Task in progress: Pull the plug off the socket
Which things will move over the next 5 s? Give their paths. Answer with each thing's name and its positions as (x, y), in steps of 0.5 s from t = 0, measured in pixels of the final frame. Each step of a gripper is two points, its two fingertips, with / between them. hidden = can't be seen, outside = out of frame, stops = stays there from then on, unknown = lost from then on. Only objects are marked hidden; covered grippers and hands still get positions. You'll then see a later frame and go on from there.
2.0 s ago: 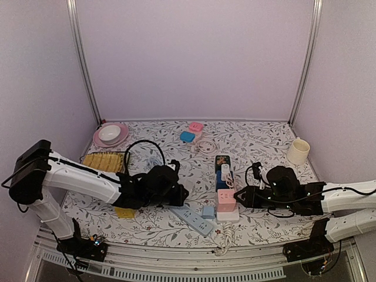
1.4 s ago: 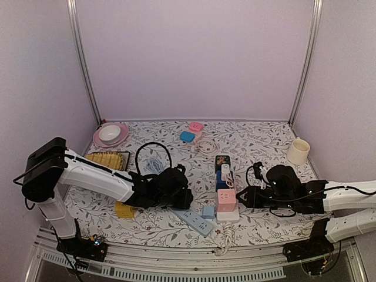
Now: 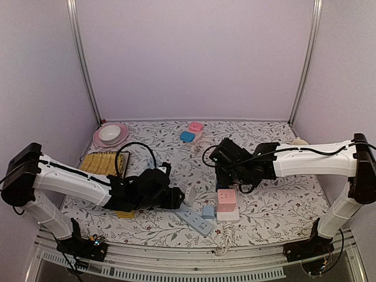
white power strip with coloured sockets: (225, 195) (224, 197) (223, 201) (221, 204) stops
pink cube adapter: (226, 200) (227, 202) (228, 207) (229, 211) stops
dark blue cube adapter: (224, 181) (222, 183) (220, 188) (218, 192) stops
robot's left gripper: (169, 195)/(184, 196) (176, 190)/(191, 191) (191, 189)/(205, 190) (197, 190)/(211, 190) (199, 190)/(213, 189) (198, 190)/(213, 189) (197, 189)/(212, 190) (191, 190)/(207, 191) (186, 186)/(202, 186) (183, 185)/(200, 186) (193, 190)/(208, 189)
robot's right gripper: (219, 174)/(235, 171) (219, 174)/(227, 172) (218, 184)/(225, 181) (215, 187)/(222, 184) (215, 187)/(222, 184) (208, 172)/(216, 169) (241, 173)/(249, 172) (259, 185)/(264, 187) (257, 183)/(268, 188) (258, 165)/(272, 170) (229, 195)/(249, 190)

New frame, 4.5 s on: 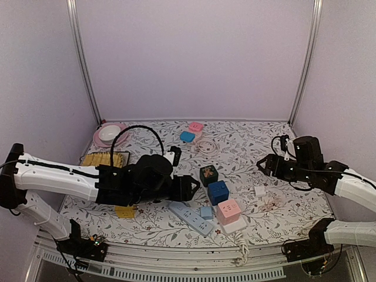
pink cube adapter: (229, 211) (229, 211) (229, 211) (229, 211) hidden hidden (232, 210) (231, 207) (236, 196) (253, 171) (262, 167)
robot's left gripper: (183, 184)/(200, 185) (193, 191)/(208, 189) (199, 190)/(214, 187) (201, 191)/(216, 189) (202, 193)/(217, 190) (205, 193)/(220, 189) stops
robot's right gripper: (257, 164)/(272, 169) (228, 197)/(248, 192) (221, 210)/(241, 201) (218, 216)/(238, 207) (220, 215)/(235, 207) (223, 213)/(239, 205) (224, 209)/(239, 202) (223, 209)/(238, 201) (224, 204)/(239, 196) (252, 166)/(266, 167) (258, 161)/(268, 166)

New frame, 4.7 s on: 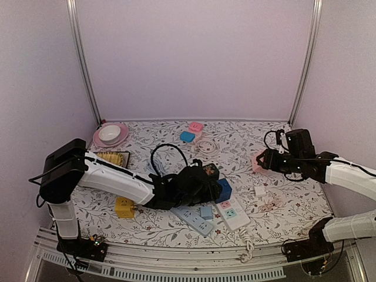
white power strip with coloured sockets: (223, 202) (223, 202) (223, 202) (223, 202) (223, 202) (223, 202) (224, 202) (231, 205) (230, 209) (228, 209) (228, 207)
pink cube adapter: (261, 162) (262, 172) (268, 174) (275, 177) hidden hidden hidden (276, 177) (276, 177) hidden hidden
dark blue cube adapter: (222, 190) (222, 190) (222, 190) (221, 190) (220, 190) (220, 190) (221, 191) (229, 195) (228, 198) (225, 198) (224, 195)
dark green patterned cube adapter: (210, 173) (210, 173) (210, 173) (210, 173) (210, 173) (210, 173) (211, 174) (218, 178) (216, 182) stops
robot's left gripper: (206, 193)/(221, 189) (206, 193)/(221, 190) (205, 194)/(221, 190) (205, 194)/(220, 191) (193, 199)/(208, 196) (186, 198)/(202, 195) (183, 193)/(199, 190) (195, 180)/(209, 175) (198, 181)/(213, 177) (199, 184)/(213, 180) (202, 184)/(216, 178)
robot's right gripper: (257, 159)/(269, 162) (260, 168)/(269, 174) (265, 165)/(278, 175) (267, 163)/(282, 171) (236, 182)/(255, 180) (209, 196)/(231, 187) (214, 195)/(228, 189) (223, 202)/(237, 196) (223, 205)/(237, 198) (219, 205)/(233, 198) (219, 203)/(233, 195)

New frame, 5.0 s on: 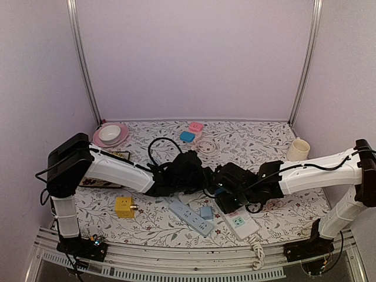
white power strip with coloured sockets: (228, 207) (227, 206) (227, 206) (227, 206) (227, 206) (227, 206) (227, 206) (227, 206) (227, 205) (226, 204) (224, 200)
dark blue cube adapter: (224, 196) (224, 187) (247, 174) (244, 175) (247, 176) (254, 177) hidden hidden hidden (256, 177) (256, 177)
dark green patterned cube adapter: (214, 180) (214, 180) (214, 180) (214, 180) (214, 180) (214, 180) (214, 180) (214, 180) (214, 180) (214, 178) (211, 173)
robot's left gripper: (202, 184)/(216, 178) (202, 183)/(216, 178) (203, 184)/(217, 179) (202, 188)/(217, 185) (197, 192)/(213, 190) (197, 192)/(212, 189) (194, 191)/(209, 189) (188, 191)/(203, 187) (182, 192)/(198, 188) (186, 191)/(201, 188) (195, 192)/(210, 189)
robot's right gripper: (219, 203)/(233, 195) (219, 194)/(234, 187) (242, 176)/(256, 174) (241, 174)/(252, 176) (243, 174)/(257, 178) (251, 170)/(268, 173) (235, 176)/(253, 174) (207, 184)/(227, 178) (208, 186)/(221, 181) (209, 185)/(222, 180) (203, 175)/(218, 170)

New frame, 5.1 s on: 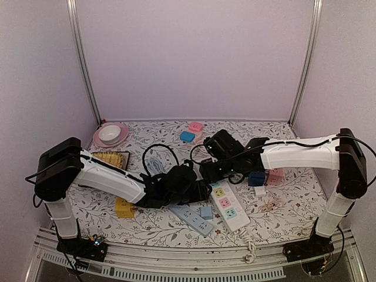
white power strip with coloured sockets: (222, 198) (224, 199) (226, 202) (226, 202) (226, 202) (226, 202) (226, 202) (226, 202) (226, 202) (226, 202) (231, 202)
dark green patterned cube adapter: (209, 170) (212, 169) (215, 166) (221, 159) (243, 150) (250, 152) (255, 157) (259, 164) (259, 164) (259, 164) hidden
flat bright pink plug: (196, 127) (196, 127) (196, 127) (196, 127) (196, 127) (196, 127) (196, 127) hidden hidden (192, 138) (184, 149)
round pale pink socket: (193, 136) (193, 136) (193, 136) (193, 136) (193, 136) (193, 136) (193, 136) hidden hidden (187, 147) (180, 160)
robot's left gripper: (196, 192)/(211, 189) (201, 194)/(216, 189) (199, 196)/(213, 190) (197, 195)/(211, 191) (186, 175)/(201, 173) (169, 153)/(184, 150) (181, 144)/(194, 144) (190, 145)/(203, 147) (189, 148)/(198, 150) (178, 160)/(186, 161) (174, 180)/(182, 183)
robot's right gripper: (203, 174)/(217, 170) (206, 176)/(220, 172) (206, 170)/(220, 166) (212, 164)/(226, 161) (238, 151)/(250, 152) (249, 151)/(259, 155) (250, 153)/(265, 160) (253, 150)/(268, 155) (248, 154)/(263, 158) (242, 160)/(258, 163) (226, 170)/(243, 172)

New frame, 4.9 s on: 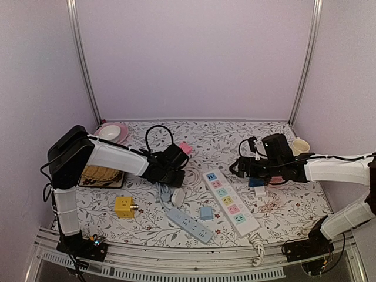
white square plug adapter: (178, 197) (183, 207) (184, 209) stops
flat bright pink plug: (184, 148) (189, 159) (189, 162) (187, 163) (183, 163) (183, 163) (182, 162) (183, 162) (178, 156) (187, 158) (199, 161)
round pale pink socket: (179, 159) (184, 170) (184, 173) (181, 173) (178, 175) stops
robot's left gripper: (173, 178)/(181, 180) (177, 191)/(185, 193) (170, 193)/(184, 196) (159, 176)/(174, 175) (152, 177)/(167, 175) (154, 175)/(168, 173) (155, 175)/(168, 173) (156, 176)/(169, 173) (158, 176)/(171, 173) (153, 177)/(166, 174) (152, 178)/(165, 174)
robot's right gripper: (229, 169)/(246, 171) (201, 160)/(217, 162) (188, 162)/(201, 165) (187, 161)/(195, 165) (185, 161)/(190, 165) (186, 162)/(189, 165) (185, 162)/(186, 164) (186, 163)/(187, 165) (183, 155)/(183, 158) (199, 154)/(200, 156) (210, 160)/(216, 162)

